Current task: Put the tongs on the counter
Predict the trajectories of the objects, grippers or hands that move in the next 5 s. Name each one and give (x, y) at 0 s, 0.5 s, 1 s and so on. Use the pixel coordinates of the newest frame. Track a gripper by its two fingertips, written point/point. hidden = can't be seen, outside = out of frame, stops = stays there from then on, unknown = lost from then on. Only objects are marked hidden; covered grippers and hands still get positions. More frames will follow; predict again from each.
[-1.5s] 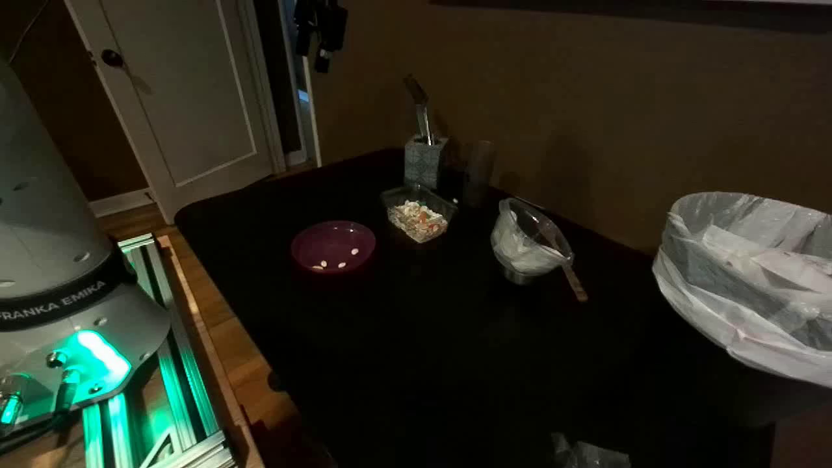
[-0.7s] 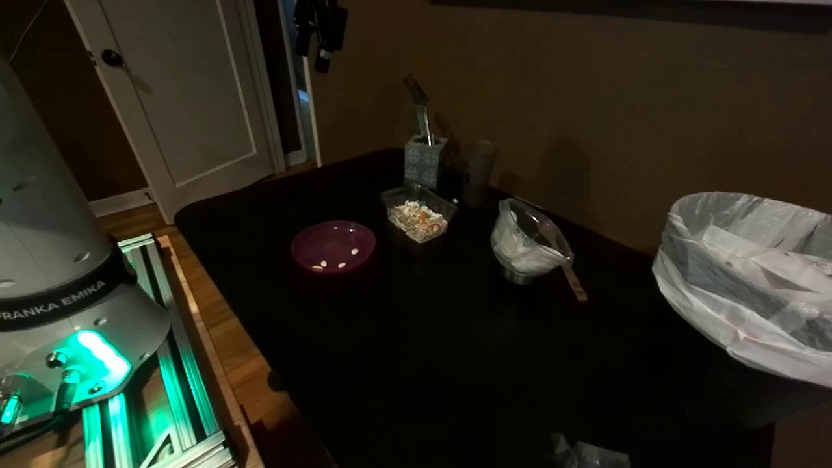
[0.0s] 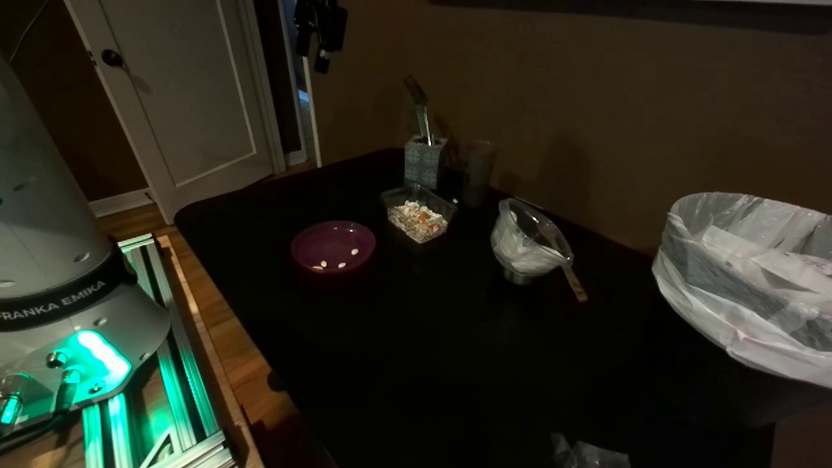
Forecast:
gripper: (322, 71)/(303, 56) (338, 72)/(318, 57) (364, 85)/(342, 72) (380, 98)/(358, 86) (381, 96)/(359, 83) (404, 100)/(383, 85) (416, 112)/(392, 98) (421, 116)/(396, 104) (422, 113)/(397, 101) (423, 118)/(397, 106) (430, 119)/(404, 111)

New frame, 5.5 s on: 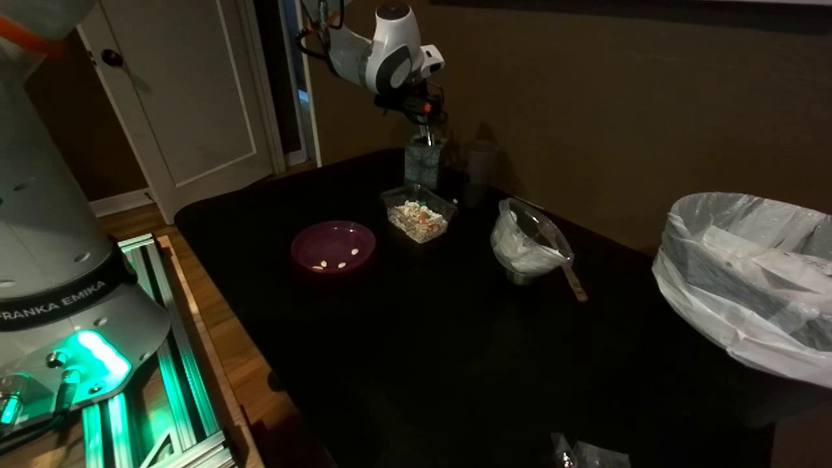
metal tongs: (424, 126) (419, 126) (415, 121) (412, 104) (404, 85) (382, 74) (343, 95) (325, 120) (320, 147) (322, 152) (312, 169)
gripper: (431, 119)/(411, 114) (428, 117)/(423, 116) (424, 104)/(423, 103) (422, 80)/(421, 80) (416, 58)/(415, 57) (397, 42)/(396, 41) (361, 81)/(360, 80) (343, 124)/(341, 122) (344, 152)/(343, 150) (347, 153)/(346, 152) (336, 178)/(336, 177)

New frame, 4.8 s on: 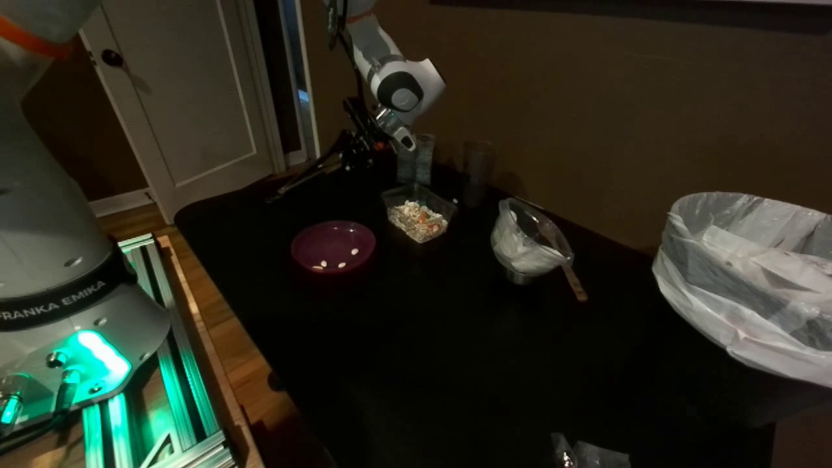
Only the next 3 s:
metal tongs: (315, 166) (307, 172) (320, 184) (327, 195) stops
gripper: (342, 172)/(341, 171) (326, 183)/(325, 182) (342, 190)/(341, 189) (351, 197)/(350, 196) (354, 201)/(346, 191) (370, 198)/(351, 179) (375, 176)/(353, 159)

